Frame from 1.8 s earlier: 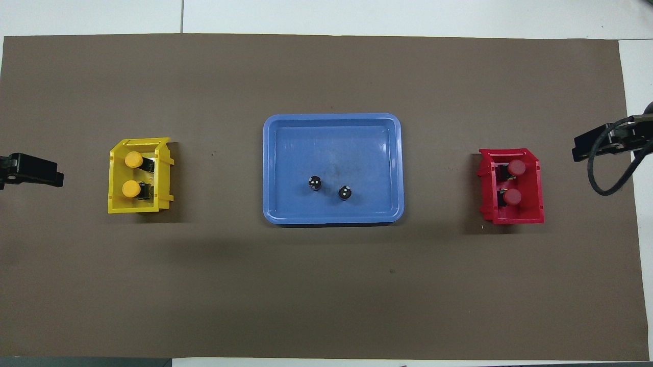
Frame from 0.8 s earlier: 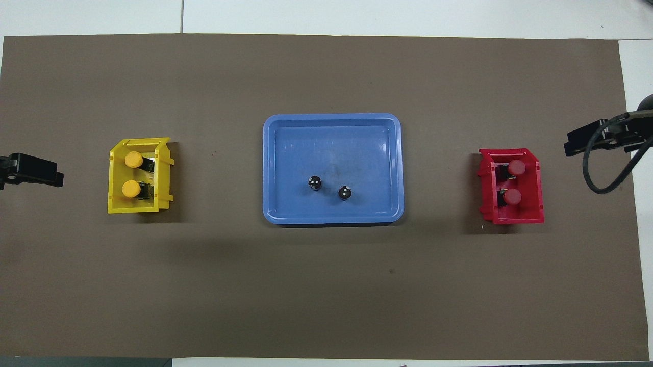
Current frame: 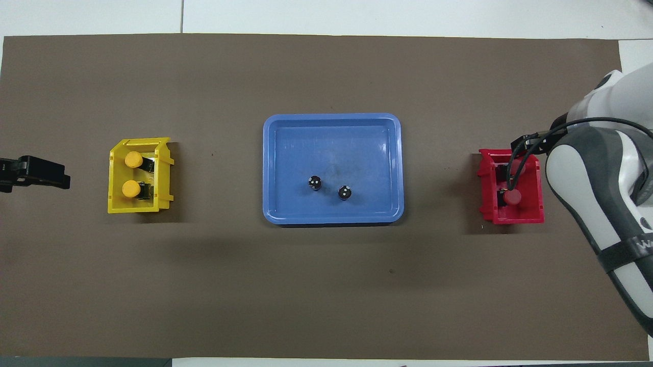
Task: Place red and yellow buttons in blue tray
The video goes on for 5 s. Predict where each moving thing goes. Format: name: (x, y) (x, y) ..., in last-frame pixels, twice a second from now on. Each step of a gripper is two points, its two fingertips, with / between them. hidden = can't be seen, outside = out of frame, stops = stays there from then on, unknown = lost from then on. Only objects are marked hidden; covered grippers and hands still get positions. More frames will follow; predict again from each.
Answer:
red push button: (512, 169) (512, 169) (512, 169) (512, 169) (512, 169) (513, 168) (520, 162) (491, 148) hidden hidden hidden
robot's left gripper: (63, 181)/(8, 185) (96, 182)/(44, 185) (102, 182)/(50, 185) (103, 181)/(51, 184) (108, 181)/(56, 183) (108, 180)/(55, 182) (108, 182)/(56, 184) (102, 182)/(50, 185) (117, 188)/(76, 191) (132, 183)/(101, 185) (141, 182)/(112, 184)
robot's right gripper: (544, 151)/(514, 154) (539, 160)/(511, 164) (530, 159)/(505, 163) (521, 160)/(497, 164) (525, 161)/(501, 166) (521, 164)/(503, 168) (522, 162)/(506, 166) (528, 132)/(510, 136) (391, 125)/(373, 128) (355, 130)/(338, 132) (351, 139)/(335, 141)

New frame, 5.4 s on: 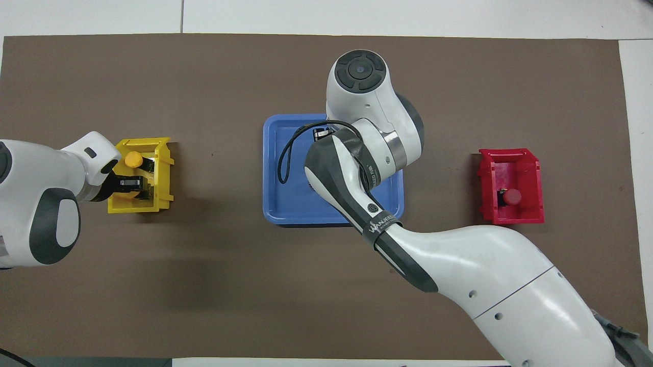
red push button: (509, 197) (509, 197) (509, 197) (509, 197) (509, 197) (509, 197) (509, 197) (509, 197) (516, 188) (466, 168) (383, 144)
yellow push button: (137, 190) (131, 189) (167, 158) (289, 160) (302, 153) (311, 146) stops
robot's left gripper: (141, 185)/(119, 186) (129, 182)/(111, 183) (168, 148)/(148, 153) (298, 148)/(280, 151) (307, 139)/(291, 140) (317, 140)/(299, 141) (319, 128)/(278, 131) (148, 120)/(103, 123) (141, 142)/(111, 144) (144, 158)/(115, 159) (139, 154)/(110, 156)
robot's right gripper: (351, 143)/(335, 145) (357, 141)/(328, 145) (460, 113)/(425, 115) (529, 164)/(500, 166) (525, 185)/(498, 188) (524, 189)/(498, 192) (522, 192)/(498, 195) (518, 194)/(499, 197) (528, 186)/(511, 188) (445, 150)/(426, 152) (399, 145)/(382, 148)

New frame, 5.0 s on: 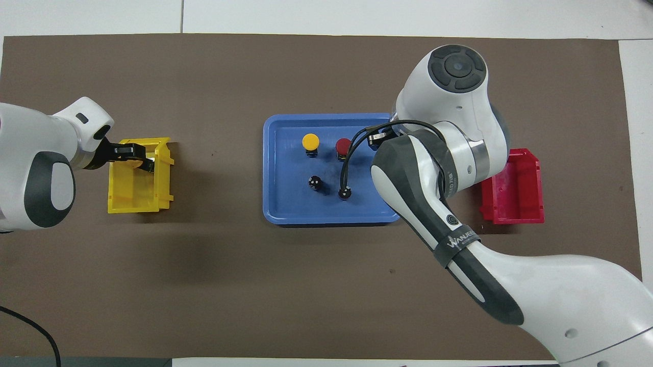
yellow push button: (139, 161) (139, 161) (138, 161) (136, 161) (193, 131) (276, 139) (287, 144) (293, 148) (291, 146) stops
robot's left gripper: (139, 154)/(111, 156) (141, 154)/(113, 156) (141, 156)/(118, 157) (134, 154)/(116, 155) (209, 123)/(189, 127) (276, 131)/(260, 135) (291, 136)/(275, 140) (294, 139)/(278, 142) (291, 138)/(274, 142) (279, 126)/(243, 135) (158, 122)/(107, 129)
robot's right gripper: (399, 145)/(382, 148) (390, 139)/(373, 142) (389, 140)/(373, 142) (389, 143)/(373, 146) (408, 128)/(370, 134) (503, 109)/(457, 110) (592, 129)/(539, 127) (643, 147)/(587, 146) outside/(609, 146) outside/(610, 145) outside/(604, 144)

